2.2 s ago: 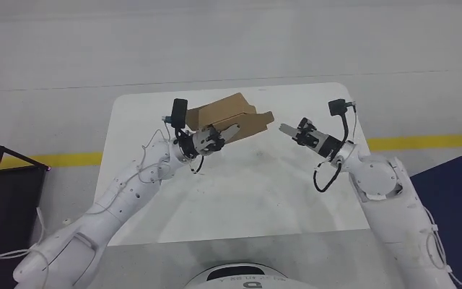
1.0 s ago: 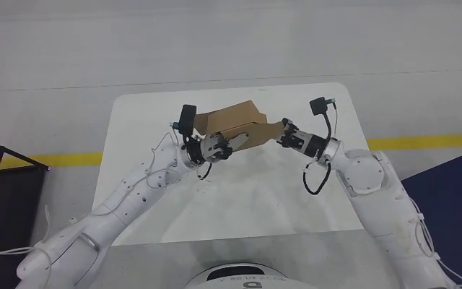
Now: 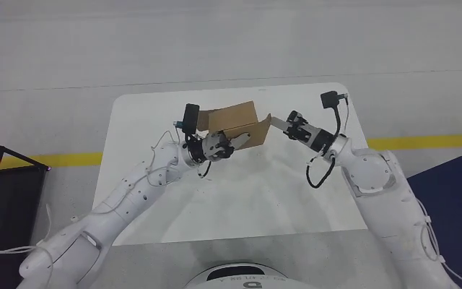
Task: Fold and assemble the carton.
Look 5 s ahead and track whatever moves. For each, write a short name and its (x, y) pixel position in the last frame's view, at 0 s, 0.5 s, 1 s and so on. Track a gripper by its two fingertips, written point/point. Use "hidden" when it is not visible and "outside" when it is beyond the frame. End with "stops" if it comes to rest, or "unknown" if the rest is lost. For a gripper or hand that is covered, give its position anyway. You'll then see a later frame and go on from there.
brown cardboard carton: (234, 126) (235, 126) (237, 130) (232, 126) (234, 129) (242, 136) (258, 150) (258, 153) stops
robot's left gripper: (251, 133)/(251, 134) (254, 134)/(254, 135) (256, 136)/(256, 137) (251, 134)/(251, 134) (258, 144)/(258, 144) (247, 151)/(247, 157) (255, 116)/(255, 158) (217, 87)/(234, 132) (213, 120)/(226, 163) (217, 127)/(229, 169) (216, 130)/(228, 171)
robot's right gripper: (271, 121)/(286, 116) (263, 126)/(279, 119) (253, 130)/(269, 123) (284, 119)/(294, 115) (310, 117)/(317, 115) (320, 123)/(326, 121) (310, 124)/(320, 123) (275, 129)/(295, 128) (271, 146)/(290, 145) (265, 153)/(281, 152) (259, 156)/(272, 154)

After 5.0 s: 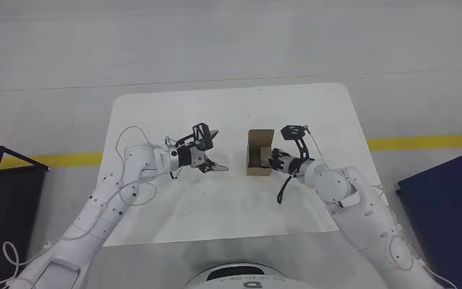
brown cardboard carton: (260, 153) (262, 145) (262, 130) (262, 127) (262, 128) (262, 128) (262, 127) (263, 129) (263, 129) (259, 135) (251, 146)
robot's left gripper: (216, 130)/(228, 171) (209, 127)/(222, 166) (204, 118)/(220, 157) (208, 113)/(222, 153) (213, 100)/(225, 139) (218, 91)/(240, 120) (223, 101)/(244, 126) (235, 114)/(251, 138) (222, 111)/(242, 129) (221, 116)/(239, 133) (219, 119)/(235, 138)
robot's right gripper: (259, 156)/(272, 154) (268, 146)/(269, 146) (261, 133)/(279, 132) (265, 123)/(283, 128) (274, 127)/(294, 132) (266, 129)/(286, 135) (276, 112)/(290, 125) (280, 104)/(287, 121) (289, 96)/(290, 115) (275, 93)/(270, 117) (265, 102)/(260, 128)

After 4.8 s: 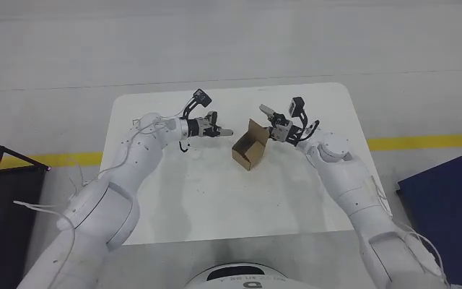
robot's left gripper: (216, 117)/(233, 134) (226, 124)/(239, 147) (232, 129)/(243, 154) (229, 127)/(242, 153) (220, 141)/(239, 155) (224, 152)/(245, 157) (222, 151)/(244, 156) (228, 152)/(247, 157) (234, 153)/(249, 158) (242, 156)/(243, 156) (238, 149)/(242, 150)
robot's right gripper: (262, 105)/(256, 131) (280, 102)/(278, 124) (271, 141)/(277, 152) (266, 145)/(275, 153) (258, 145)/(268, 153) (259, 147)/(268, 154) (257, 151)/(266, 156) (257, 153)/(265, 158) (253, 157)/(262, 160) (257, 155)/(265, 158) (267, 152)/(269, 153)

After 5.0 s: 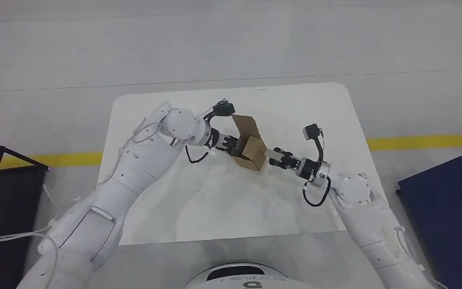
brown cardboard carton: (248, 146) (251, 159) (251, 158) (247, 156) (245, 155) (245, 154) (246, 153) (248, 148) (249, 145) (246, 144) (236, 143)
robot's left gripper: (239, 149)/(241, 149) (214, 137)/(239, 140) (225, 133)/(249, 137) (238, 130)/(258, 135) (250, 116)/(269, 124) (252, 117)/(266, 124) (251, 116)/(264, 123) (251, 115)/(263, 122) (249, 116)/(260, 124) (248, 112)/(255, 124) (225, 110)/(231, 121)
robot's right gripper: (267, 152)/(269, 153) (266, 148)/(266, 152) (261, 155)/(265, 157) (246, 170)/(255, 169) (249, 161)/(257, 160) (243, 170)/(260, 164) (242, 179)/(268, 166) (245, 164)/(269, 157) (244, 163)/(266, 157) (237, 162)/(255, 157) (224, 166)/(240, 159)

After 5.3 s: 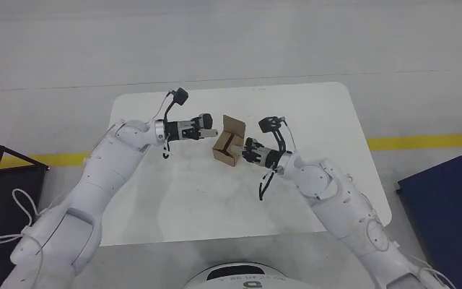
brown cardboard carton: (230, 142) (230, 143) (229, 144) (226, 149) stops
robot's left gripper: (212, 121)/(217, 135) (196, 147)/(205, 166) (198, 152)/(215, 167) (205, 150)/(226, 163) (207, 148)/(228, 161) (203, 147)/(223, 161) (199, 142)/(212, 156) (212, 141)/(219, 159) (206, 144)/(209, 162) (210, 146)/(212, 164) (213, 147)/(215, 162)
robot's right gripper: (229, 149)/(246, 144) (248, 115)/(256, 115) (239, 107)/(249, 110) (228, 128)/(237, 128) (224, 137)/(234, 137) (221, 141)/(233, 142) stops

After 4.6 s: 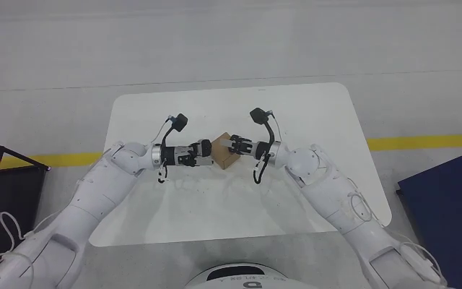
robot's left gripper: (211, 146)/(213, 163) (213, 147)/(215, 162) (216, 150)/(218, 163) (221, 153)/(222, 167) (214, 150)/(216, 162) (216, 146)/(219, 159) (219, 142)/(221, 156) stops
robot's right gripper: (219, 141)/(231, 143) (218, 142)/(231, 143) (218, 141)/(231, 143) (217, 141)/(230, 143) (222, 135)/(233, 137) (244, 125)/(254, 131) (232, 138)/(242, 143) (231, 140)/(242, 144) (231, 140)/(244, 144) (231, 141)/(243, 144) (231, 143)/(240, 145)

